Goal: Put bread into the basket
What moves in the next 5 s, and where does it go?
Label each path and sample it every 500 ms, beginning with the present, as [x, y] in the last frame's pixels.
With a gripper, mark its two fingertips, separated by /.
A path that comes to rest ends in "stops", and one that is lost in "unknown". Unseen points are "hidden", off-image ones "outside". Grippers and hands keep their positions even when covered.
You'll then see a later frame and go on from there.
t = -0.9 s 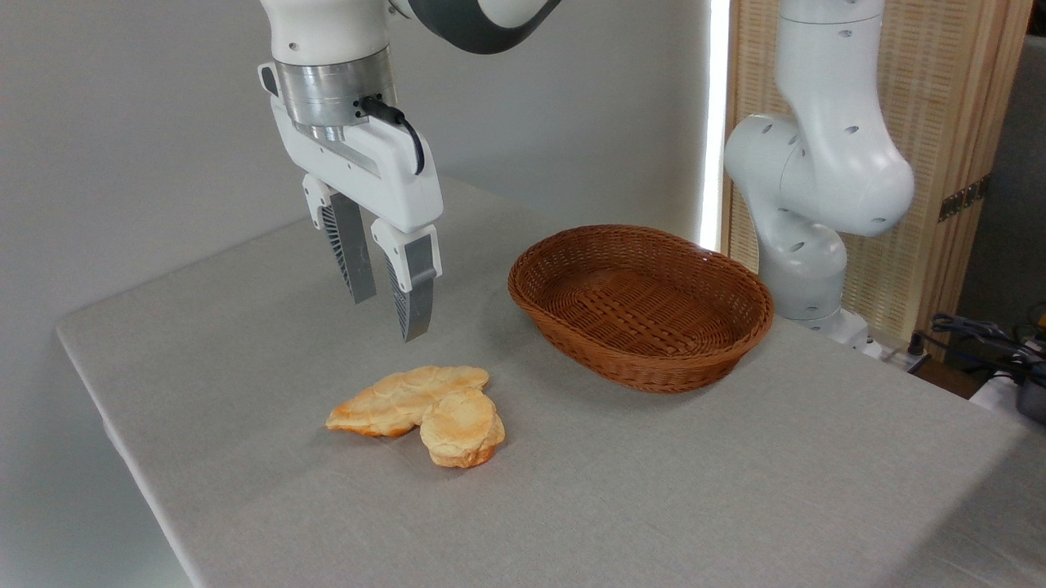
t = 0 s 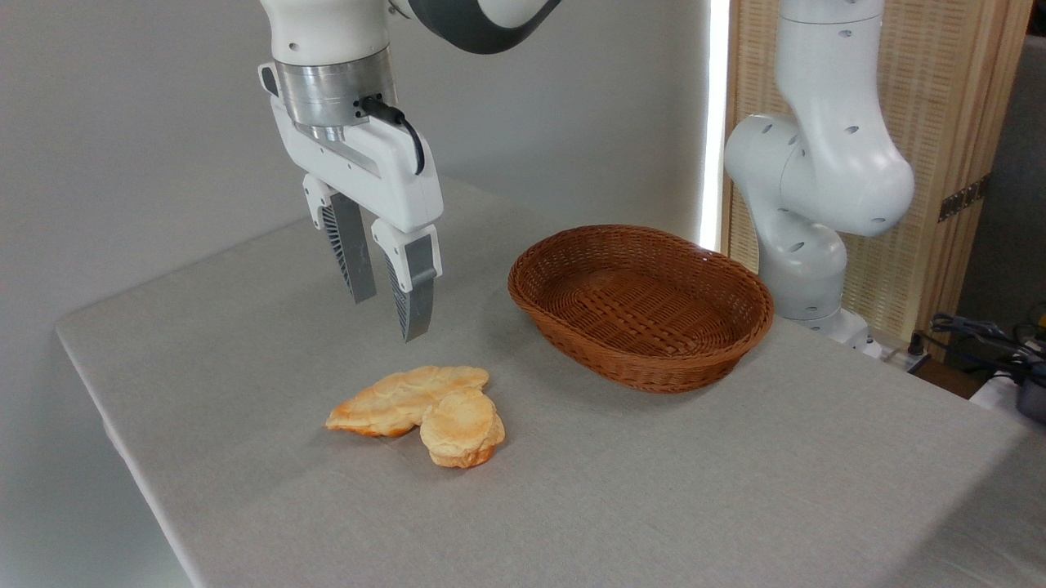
small round bread roll: [463, 430] [463, 430] [463, 430] [460, 431] [450, 434] [451, 433] [445, 427] [438, 421] [437, 393] [466, 290] [524, 243]
robot gripper: [363, 301]/[412, 338] [364, 302]/[413, 340] [413, 366]/[467, 405] [431, 412]/[484, 451] [419, 407]/[472, 449] [422, 412]/[474, 452] [418, 405]/[466, 444] [414, 398]/[459, 436] [414, 368]/[457, 405] [444, 267]/[486, 299] [504, 228]/[539, 253]

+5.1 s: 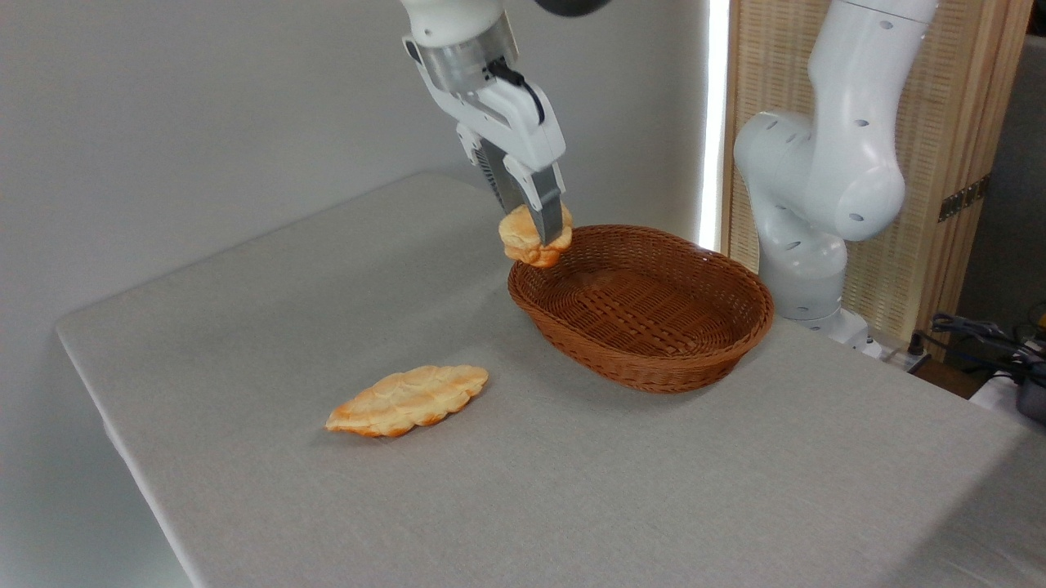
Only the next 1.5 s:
small round bread roll: [536, 234] [561, 268] [561, 284] [561, 287]
robot gripper: [517, 220]/[549, 243] [547, 258]/[574, 279] [541, 274]/[564, 294] [485, 253]/[523, 281]

